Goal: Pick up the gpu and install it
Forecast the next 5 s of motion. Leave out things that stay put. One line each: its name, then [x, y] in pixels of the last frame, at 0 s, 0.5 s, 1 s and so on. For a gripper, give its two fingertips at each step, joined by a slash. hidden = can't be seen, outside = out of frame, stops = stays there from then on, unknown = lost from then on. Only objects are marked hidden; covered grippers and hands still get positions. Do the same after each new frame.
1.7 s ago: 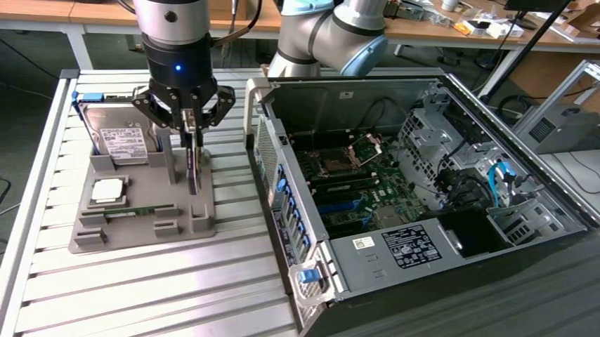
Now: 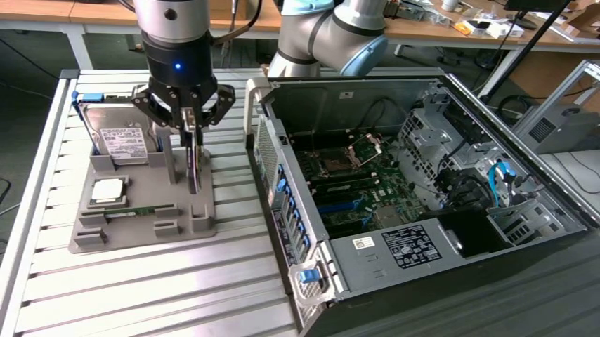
graphics card: [193, 155] [193, 154] [192, 153] [192, 151] [192, 149] [192, 147] [192, 145] [191, 144] stops
gripper: [197, 142]/[186, 142] [197, 141]/[185, 141] [197, 139]/[185, 140] [197, 137]/[185, 138] [197, 136]/[185, 136] [197, 134]/[185, 135] [197, 133]/[184, 133] [197, 131]/[184, 132] stops

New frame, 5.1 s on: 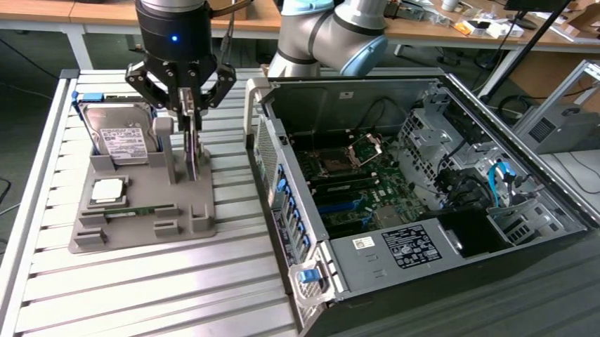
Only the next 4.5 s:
graphics card: [190, 139] [190, 137] [190, 134] [190, 132] [190, 131] [189, 129] [189, 126] [189, 124] stops
gripper: [196, 126]/[184, 126] [196, 125]/[184, 125] [196, 123]/[183, 123] [196, 121]/[183, 121] [196, 119]/[183, 120] [196, 118]/[183, 118] [195, 115]/[182, 116] [195, 113]/[182, 113] stops

